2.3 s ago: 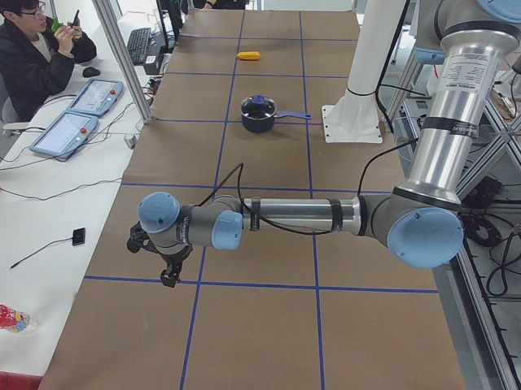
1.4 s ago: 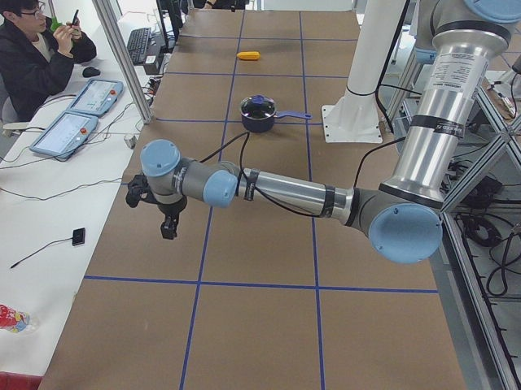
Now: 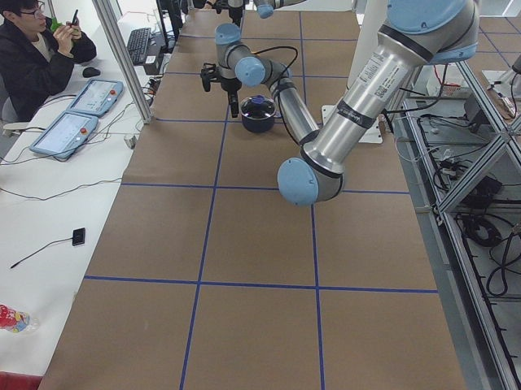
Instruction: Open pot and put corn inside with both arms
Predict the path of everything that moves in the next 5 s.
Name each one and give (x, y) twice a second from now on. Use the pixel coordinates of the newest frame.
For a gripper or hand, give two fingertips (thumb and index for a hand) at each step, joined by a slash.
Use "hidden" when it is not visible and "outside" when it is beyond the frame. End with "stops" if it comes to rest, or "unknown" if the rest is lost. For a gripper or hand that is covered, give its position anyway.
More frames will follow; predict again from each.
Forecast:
yellow corn cob: hidden hidden hidden hidden (248, 55) (248, 55) (248, 55) (241, 48) (234, 41) (231, 38) (230, 39)
robot's left gripper: (242, 111)/(239, 95) (255, 99)/(251, 85) (258, 97)/(255, 84) (260, 98)/(257, 85) (261, 100)/(259, 87) (261, 101)/(258, 88) (261, 101)/(258, 88) (258, 103)/(256, 91) (256, 105)/(254, 93) (255, 107)/(253, 96) (255, 105)/(253, 98)
robot's right gripper: (235, 42)/(237, 33) (237, 48)/(239, 40) (237, 51)/(238, 43) (240, 50)/(241, 43) (245, 54)/(245, 47) (247, 59)/(247, 52) (248, 58)/(247, 54) (239, 48)/(239, 45) (231, 41)/(231, 38) stops

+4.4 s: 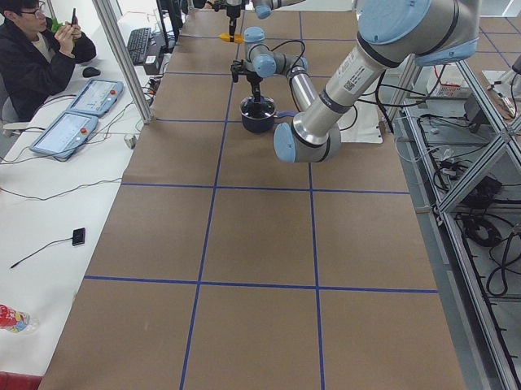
glass lid with blue knob: (258, 105) (255, 104) (253, 103) (248, 112) (238, 148) (236, 185) (236, 203) (237, 221) stops
yellow corn cob: (231, 38) (230, 38) (229, 39) (229, 43) (232, 56) (241, 67) (246, 74) (250, 81) (251, 83) (253, 91) (255, 101)
robot's left gripper: (256, 106)/(254, 95) (255, 106)/(253, 98) (254, 101)/(253, 93) (243, 110)/(243, 101) (231, 146)/(234, 136) (229, 183)/(234, 173) (228, 214)/(233, 204) (229, 223)/(235, 211) (229, 222)/(237, 205) (224, 216)/(233, 197) (219, 193)/(226, 172)
robot's right gripper: (230, 40)/(231, 37) (230, 40)/(231, 37) (230, 40)/(230, 37) (226, 45)/(227, 42) (229, 61)/(231, 58) (238, 71)/(241, 67) (246, 82)/(249, 78) (248, 86)/(251, 82) (248, 88)/(251, 83) (250, 95)/(253, 90) (253, 105)/(255, 99)

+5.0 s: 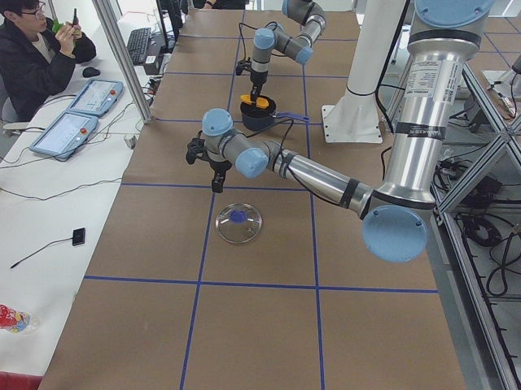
yellow corn cob: (255, 102) (256, 107) (257, 112) stops
hand on the left: (66, 25)/(74, 28) (66, 25)/(74, 28) (66, 25)/(74, 28) (66, 25)/(74, 28) (66, 25)/(74, 28) (63, 25)/(71, 28) (60, 25)/(68, 28) (57, 25)/(65, 27) (55, 25)/(63, 27) stops
robot's left gripper: (219, 191)/(226, 170) (219, 182)/(225, 162) (215, 183)/(222, 163) (201, 199)/(212, 177) (178, 229)/(192, 205) (168, 258)/(183, 231) (170, 269)/(183, 241) (172, 272)/(185, 243) (182, 280)/(195, 251) (211, 280)/(221, 250) (220, 280)/(229, 251)
robot's right gripper: (253, 105)/(255, 100) (256, 107)/(258, 102) (244, 94)/(248, 84) (227, 58)/(228, 49) (226, 26)/(224, 19) (231, 8)/(229, 1) (231, 3)/outside (232, 2)/outside (237, 2)/outside (239, 1)/outside (245, 2)/outside

